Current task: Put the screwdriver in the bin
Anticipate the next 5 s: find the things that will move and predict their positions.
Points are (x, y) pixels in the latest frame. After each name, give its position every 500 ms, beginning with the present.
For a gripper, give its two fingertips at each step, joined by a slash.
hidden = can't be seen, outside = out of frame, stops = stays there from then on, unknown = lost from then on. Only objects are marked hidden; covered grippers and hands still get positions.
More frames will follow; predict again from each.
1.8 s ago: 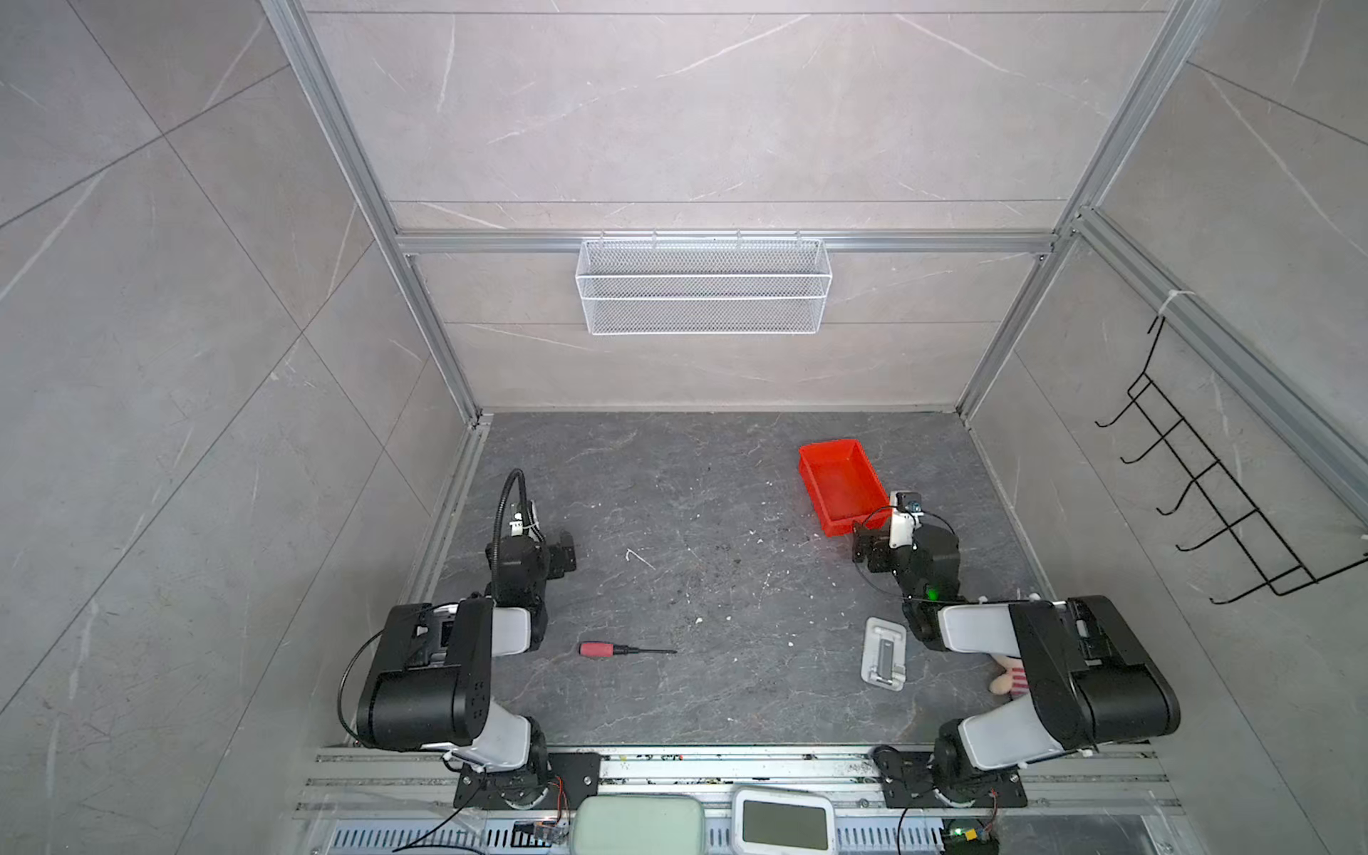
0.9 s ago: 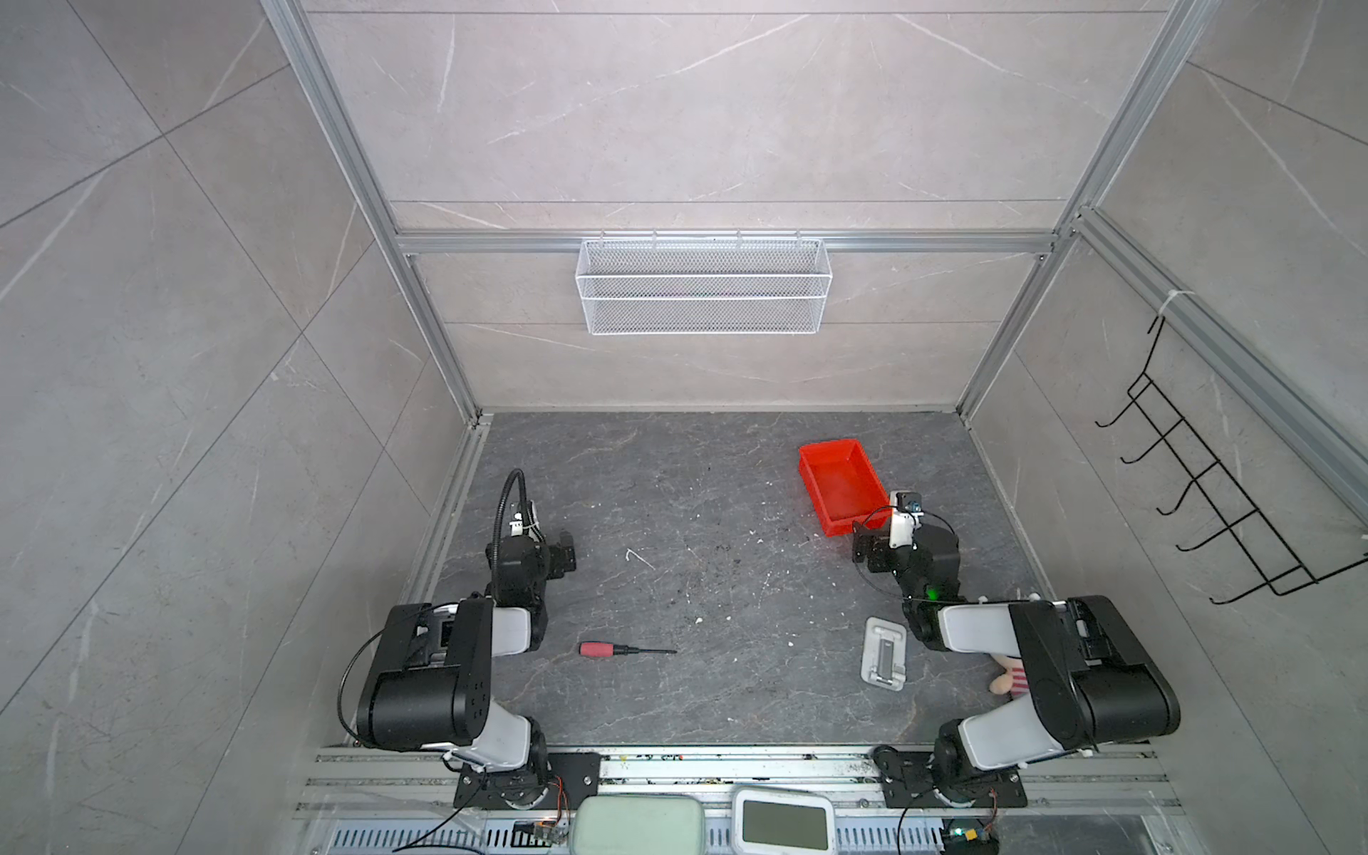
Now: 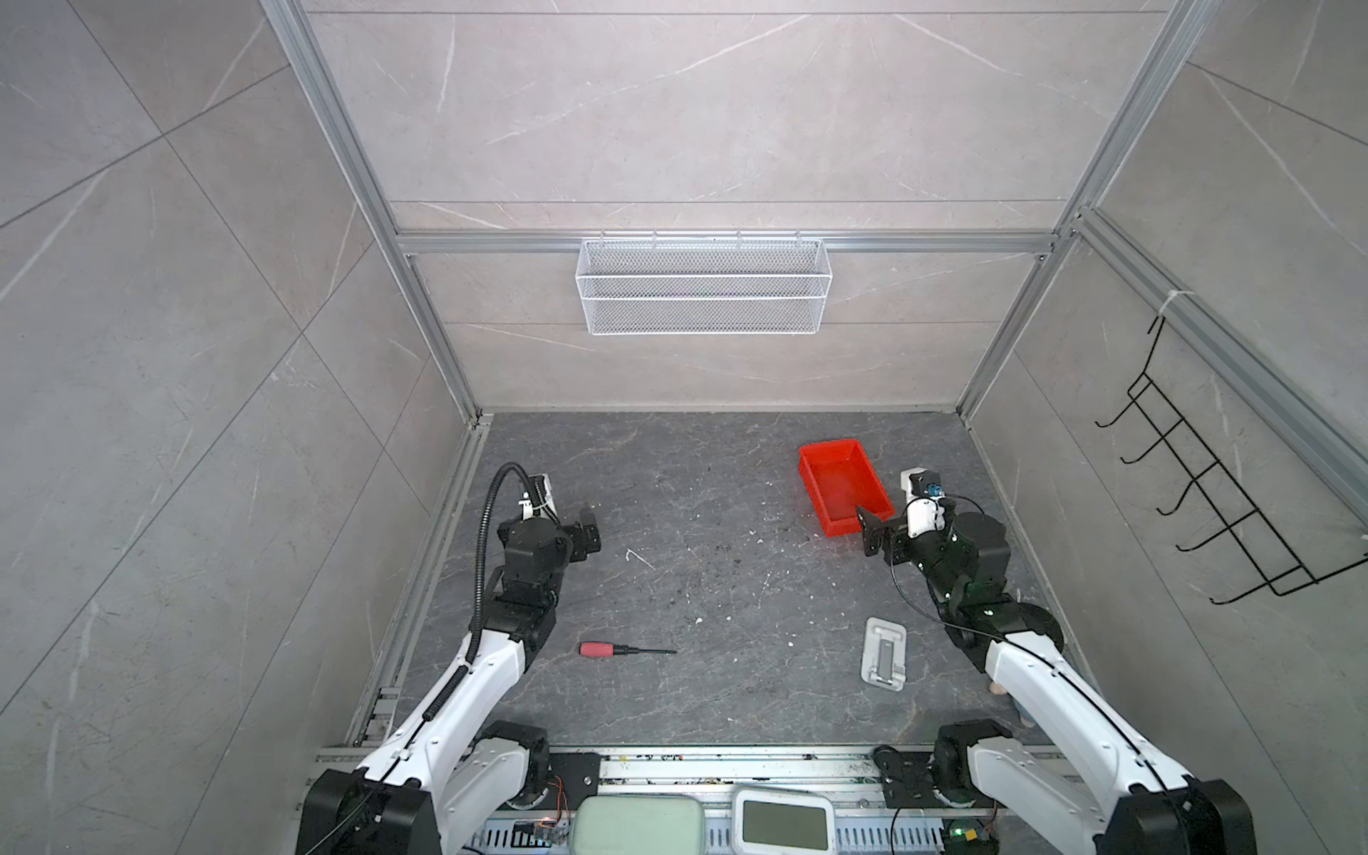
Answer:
red-handled screwdriver: (626, 650) (626, 650) (626, 650) (626, 650) (627, 648) (629, 636) (629, 634) (628, 582) (654, 521) (697, 506) (734, 501)
left gripper: (592, 509)/(584, 509) (616, 564)/(596, 562) (600, 634)/(584, 635) (596, 656)/(592, 644) (597, 660)/(603, 638) (600, 644)/(603, 632) (597, 641)/(601, 628) (600, 595)/(602, 581) (649, 515)/(640, 504) (698, 489)/(690, 480) (736, 479)/(732, 471)
right gripper: (855, 507)/(863, 507) (793, 549)/(804, 547) (732, 594)/(757, 590) (715, 611)/(747, 607) (709, 628)/(746, 621) (709, 653)/(747, 637) (710, 649)/(747, 634) (708, 622)/(743, 614) (721, 564)/(740, 556) (728, 533)/(739, 524) (732, 514)/(738, 504)

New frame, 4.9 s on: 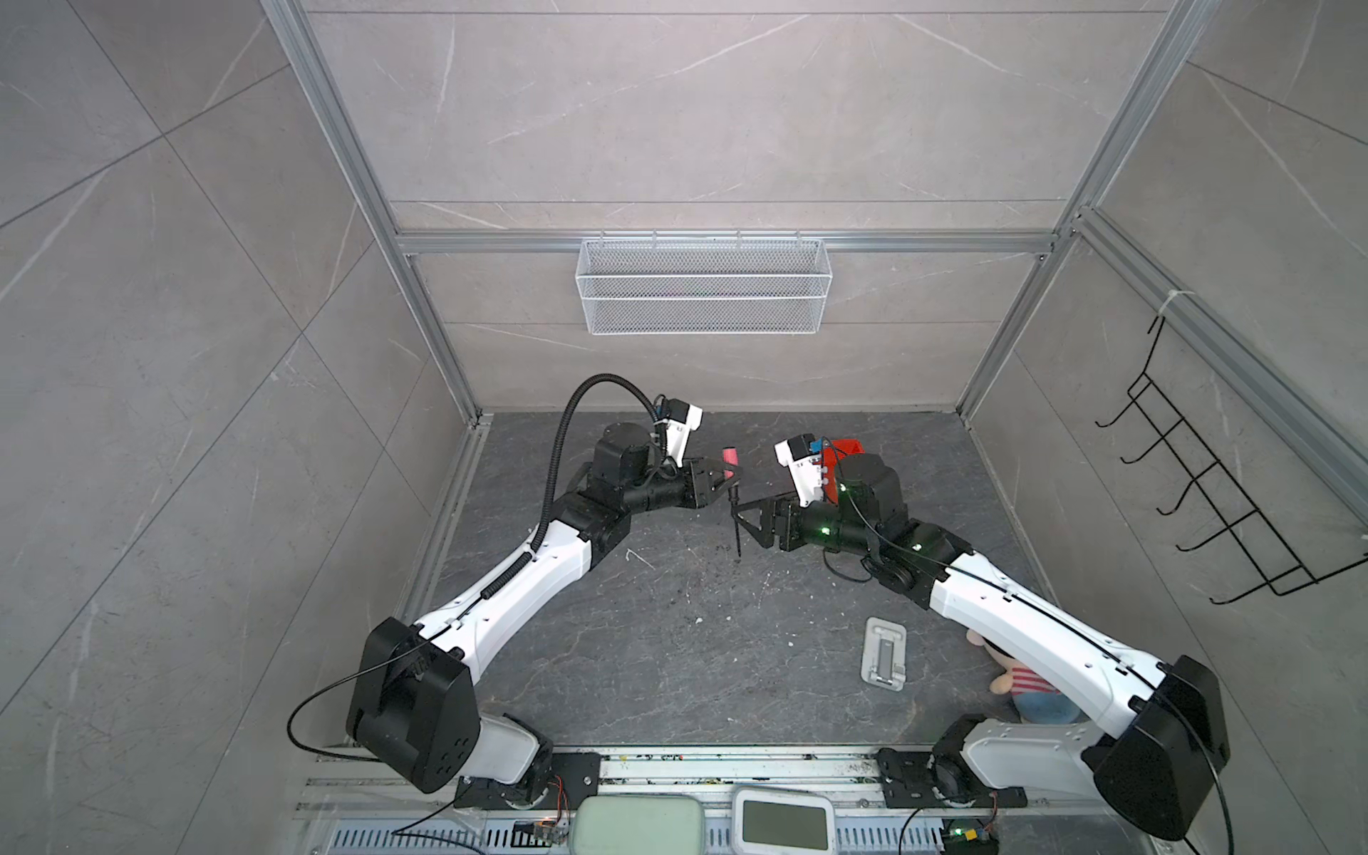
red-handled screwdriver: (733, 502) (736, 495) (739, 490) (746, 487) (757, 481) (789, 466) (825, 458) (836, 470) (836, 480) stops
left gripper: (735, 481)/(731, 472) (740, 473)/(736, 465) (736, 481)/(730, 458) (737, 486)/(729, 459) (735, 486)/(725, 460) (744, 492)/(727, 476) (774, 511)/(750, 508) (801, 532)/(775, 528) (806, 537)/(780, 532) stops
right gripper: (731, 515)/(737, 504) (734, 511)/(741, 503) (737, 507)/(742, 502) (743, 504)/(747, 500) (753, 500)/(757, 495) (784, 487)/(789, 481) (821, 477)/(826, 471) (833, 484)/(838, 477) stops

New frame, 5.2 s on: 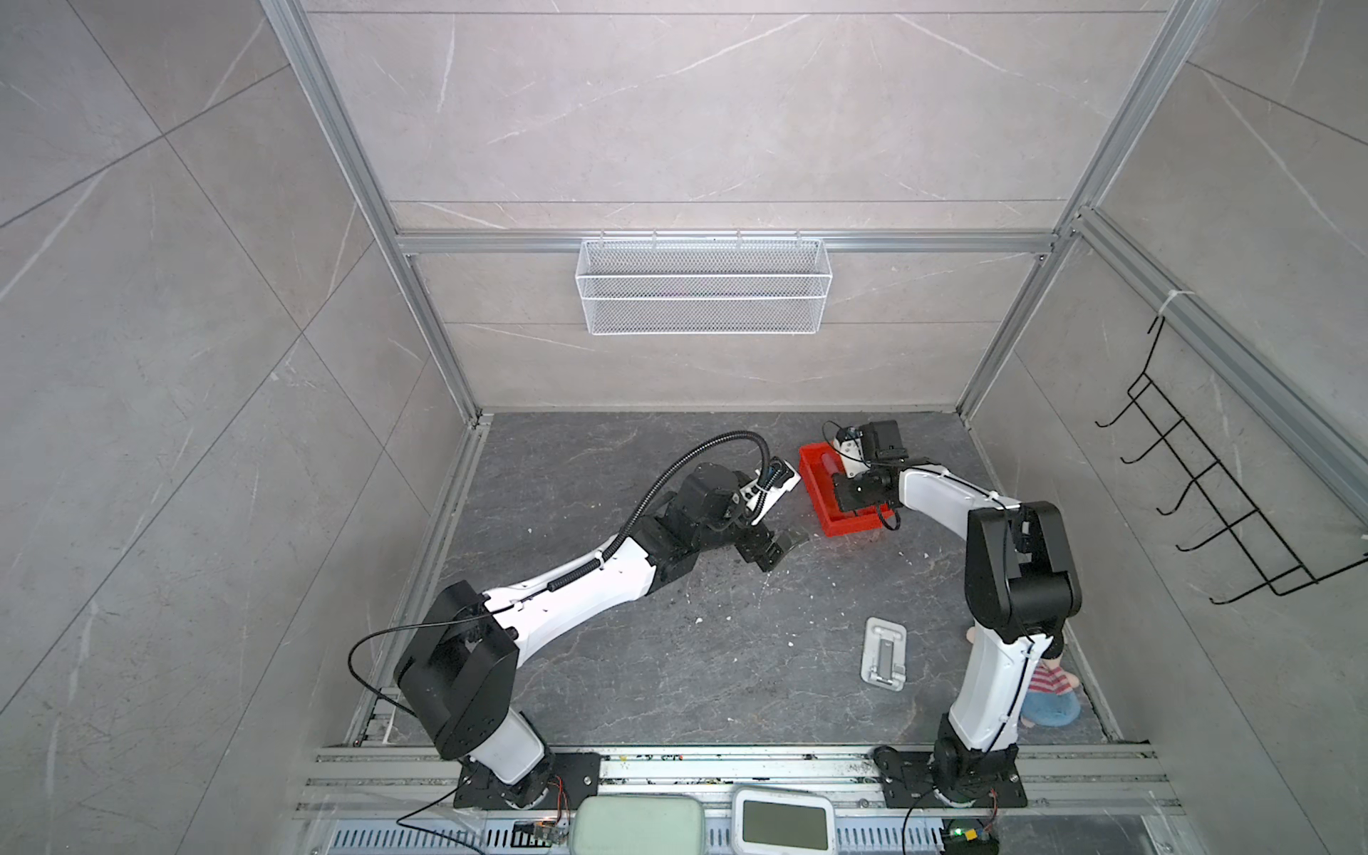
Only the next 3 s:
left gripper: (804, 543)/(778, 537) (802, 545)/(776, 538) (790, 545)/(764, 539) (737, 538)/(720, 535) (656, 542)/(645, 541) (585, 546)/(579, 546) (571, 541)/(564, 541)
right gripper: (834, 492)/(840, 485) (832, 493)/(842, 483) (835, 485)/(842, 473) (841, 485)/(847, 475) (854, 510)/(860, 505) (865, 534)/(871, 532) (861, 530)/(868, 528)

